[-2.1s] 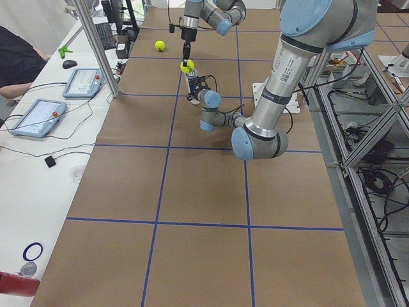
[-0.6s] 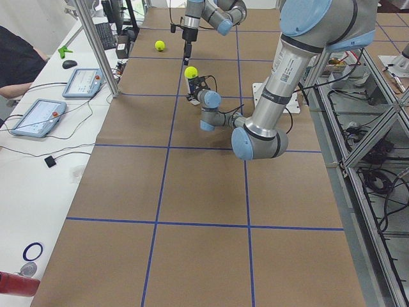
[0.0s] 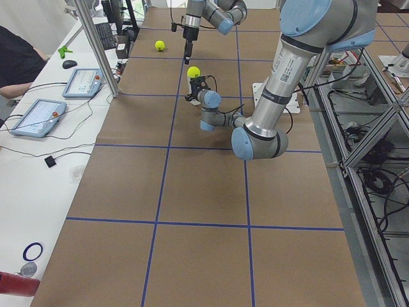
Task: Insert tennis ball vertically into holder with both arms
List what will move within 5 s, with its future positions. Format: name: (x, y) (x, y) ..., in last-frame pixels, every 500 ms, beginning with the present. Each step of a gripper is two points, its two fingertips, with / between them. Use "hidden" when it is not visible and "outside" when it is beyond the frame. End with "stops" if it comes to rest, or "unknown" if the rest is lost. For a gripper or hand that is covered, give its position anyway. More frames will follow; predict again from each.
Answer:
yellow tennis ball: (194, 73) (194, 73) (193, 73) (193, 73) (192, 74) (193, 77) (193, 87) (194, 97) stops
robot's right gripper: (186, 65)/(185, 62) (187, 65)/(186, 61) (187, 65)/(186, 61) (187, 65)/(186, 63) (186, 65)/(186, 65) (188, 68)/(188, 68) (190, 70)/(190, 70) (190, 71)/(190, 71) (192, 70)/(191, 67) (193, 66)/(192, 62) (192, 61)/(190, 58)

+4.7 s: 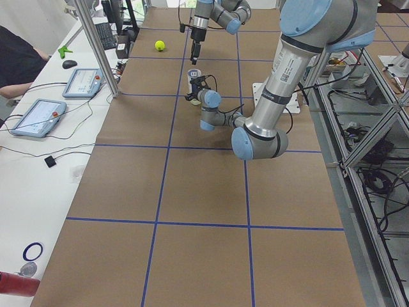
robot's right gripper: (193, 65)/(191, 62) (190, 56)/(190, 53) (180, 43)/(181, 39) (168, 36)/(170, 29) (160, 39)/(161, 32) (160, 42)/(161, 34) (161, 47)/(161, 39) (162, 48)/(162, 39) stops

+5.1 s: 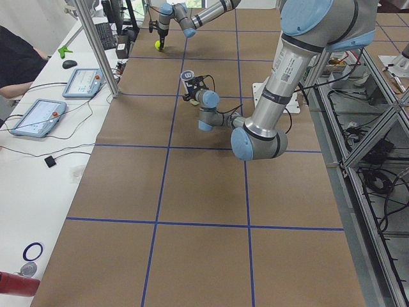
yellow tennis ball: (160, 45) (154, 36) (152, 33) (159, 40) (165, 45) (172, 51) (180, 58) (185, 62) (188, 66) (192, 77) (194, 90)
robot's right gripper: (161, 50)/(161, 42) (153, 41)/(153, 36) (154, 34)/(154, 29) (161, 46)/(161, 42) (167, 50)/(166, 45) (175, 55)/(174, 51) (183, 62)/(182, 58) (188, 67)/(186, 63) (191, 70)/(189, 66) (192, 70)/(190, 65) (194, 69)/(191, 63)

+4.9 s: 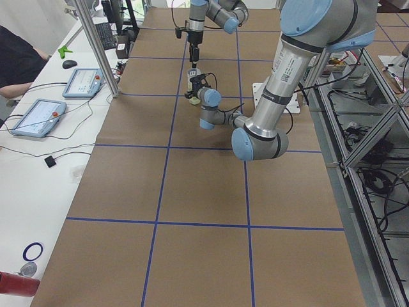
robot's left gripper: (188, 93)/(201, 88) (188, 93)/(201, 88) (190, 96)/(204, 91) (180, 102)/(195, 96) (150, 114)/(165, 106) (130, 143)/(143, 131) (129, 173)/(141, 159) (121, 200)/(139, 186) (139, 204)/(149, 185) (166, 192)/(170, 172) (175, 210)/(178, 189)
robot's right gripper: (193, 69)/(191, 63) (195, 67)/(192, 62) (195, 67)/(193, 61) (195, 59)/(194, 54) (187, 43)/(187, 37) (182, 26)/(182, 19) (182, 11)/(181, 4) (186, 2)/outside (194, 2)/outside (197, 3)/outside (199, 3)/outside

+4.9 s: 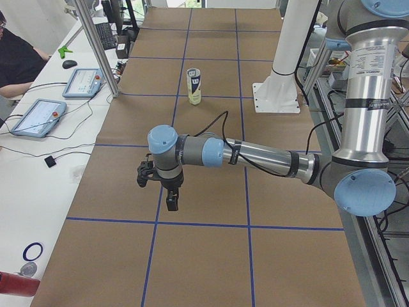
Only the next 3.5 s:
robot's left gripper: (175, 208)/(178, 187) (173, 216)/(176, 194) (173, 218)/(175, 196) (171, 218)/(173, 196) stops

